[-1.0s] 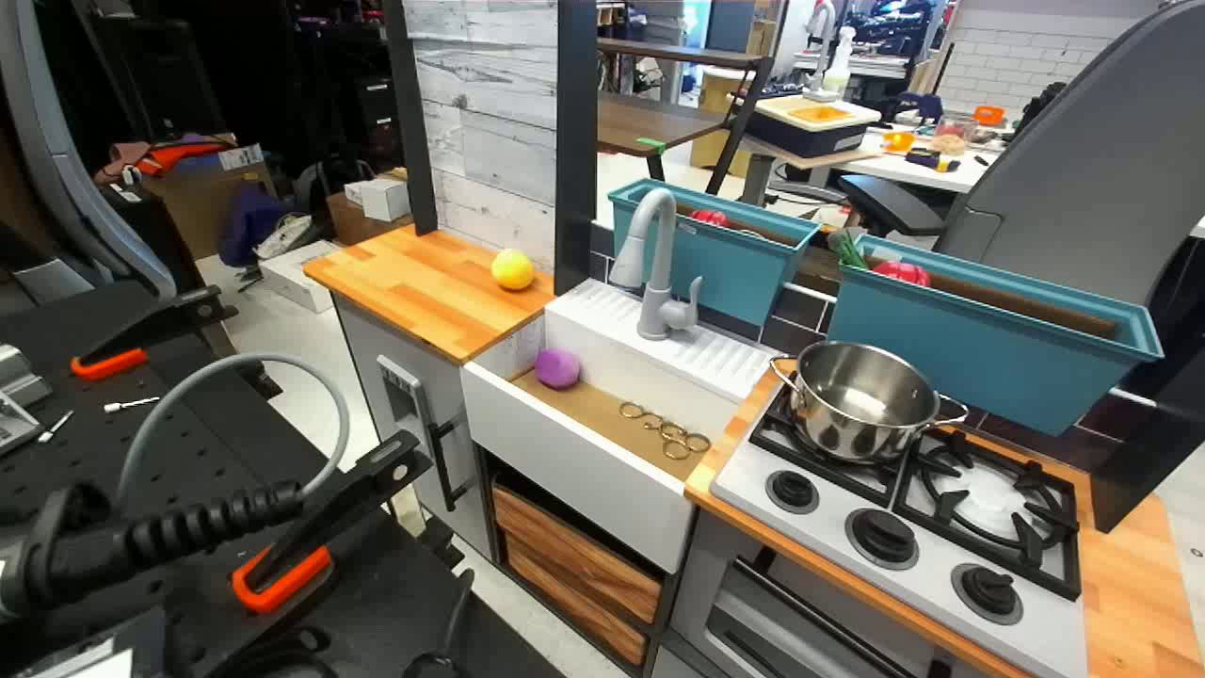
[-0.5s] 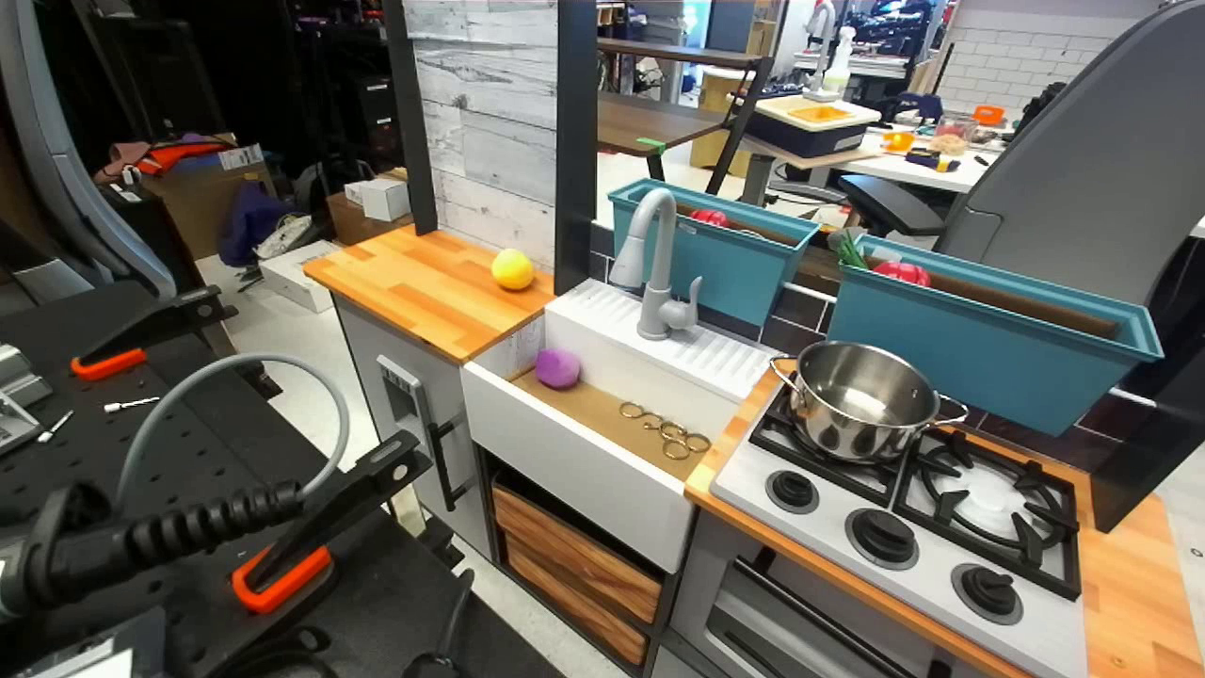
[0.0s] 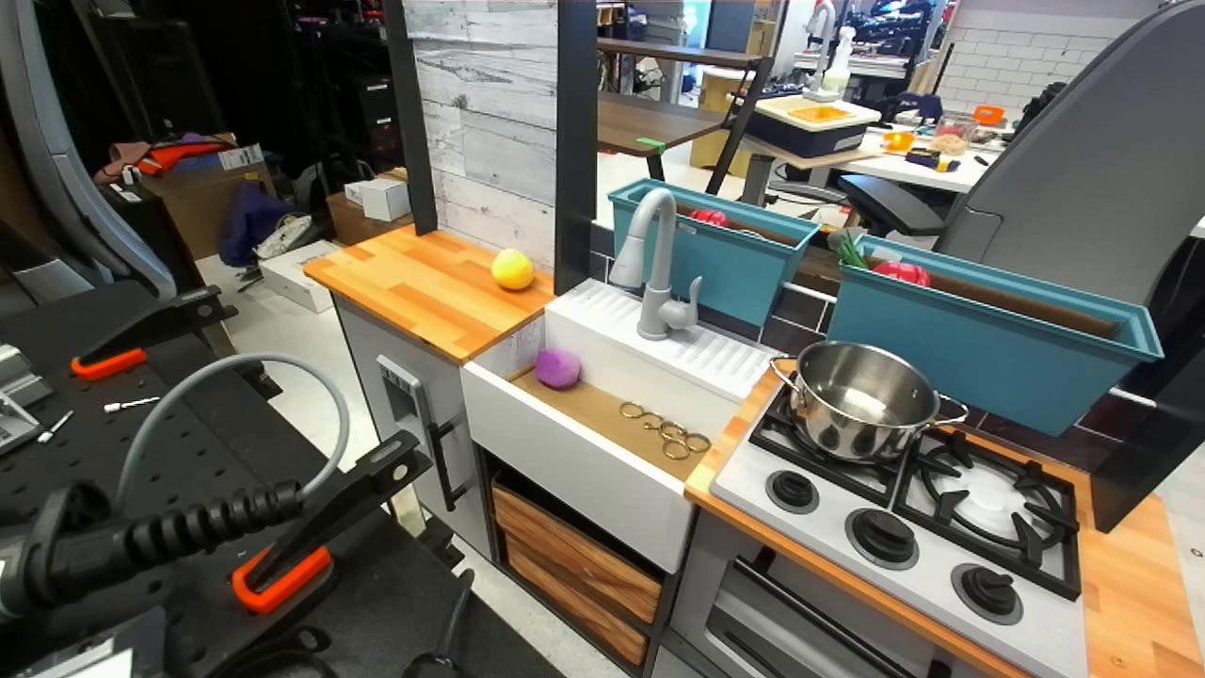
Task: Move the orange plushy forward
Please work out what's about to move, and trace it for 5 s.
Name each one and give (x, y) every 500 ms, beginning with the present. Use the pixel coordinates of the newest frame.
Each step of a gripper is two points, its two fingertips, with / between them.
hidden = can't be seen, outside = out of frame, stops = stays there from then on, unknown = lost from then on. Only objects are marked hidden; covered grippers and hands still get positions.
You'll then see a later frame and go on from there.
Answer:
gripper: outside outside (329, 163)/(295, 131) (518, 178)/(485, 155) (502, 238)/(485, 211) (496, 287)/(491, 254) (507, 285)/(502, 252) (522, 278)/(515, 247) (538, 279)/(534, 262) (541, 277)/(539, 268) (504, 273)/(502, 264)

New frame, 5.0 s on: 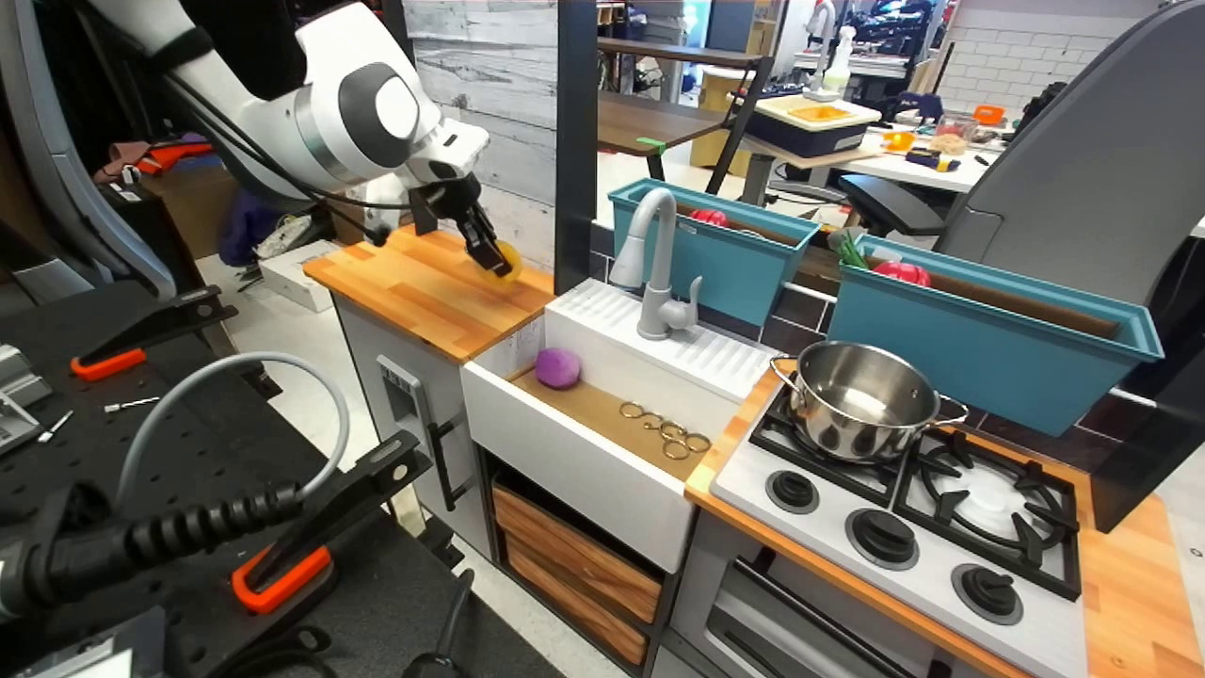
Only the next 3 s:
yellow-orange plush ball: (499, 264) (444, 279) (439, 315) (446, 318) (457, 311) stops
gripper: (504, 273)/(502, 264) (450, 292)/(449, 282) (441, 323)/(442, 313) (446, 331)/(447, 321) (464, 318)/(465, 309) (461, 322)/(460, 296) (435, 272)/(429, 240)

